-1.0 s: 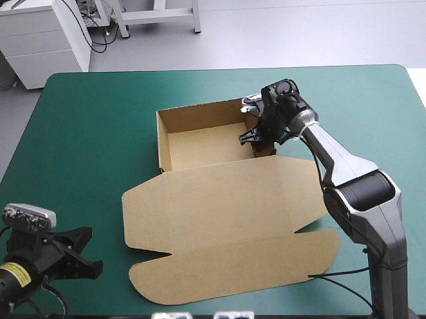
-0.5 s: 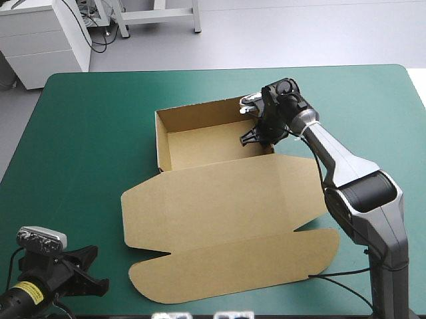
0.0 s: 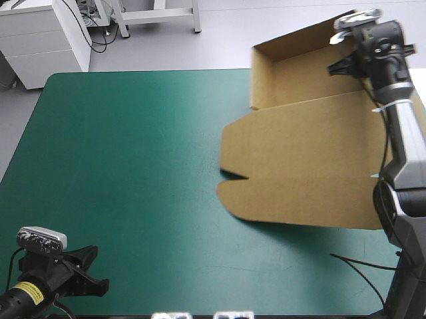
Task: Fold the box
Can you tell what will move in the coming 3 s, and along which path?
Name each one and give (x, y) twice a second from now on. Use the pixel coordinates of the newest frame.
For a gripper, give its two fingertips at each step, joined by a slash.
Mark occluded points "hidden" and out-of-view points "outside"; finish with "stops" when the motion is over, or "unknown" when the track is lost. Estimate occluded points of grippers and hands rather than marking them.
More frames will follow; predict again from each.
brown cardboard box with open lid: (317, 132) (349, 138) (358, 139) stops
left gripper: (96, 249)/(108, 286) (96, 249)/(108, 286) (96, 249)/(108, 286) (96, 249)/(108, 286) (96, 249)/(108, 286) (97, 246)/(108, 283) (96, 240)/(107, 283)
right gripper: (357, 78)/(362, 77) outside (420, 131)/(424, 134) outside (379, 102)/(399, 95) (344, 212)/(358, 177) (329, 269)/(346, 222)

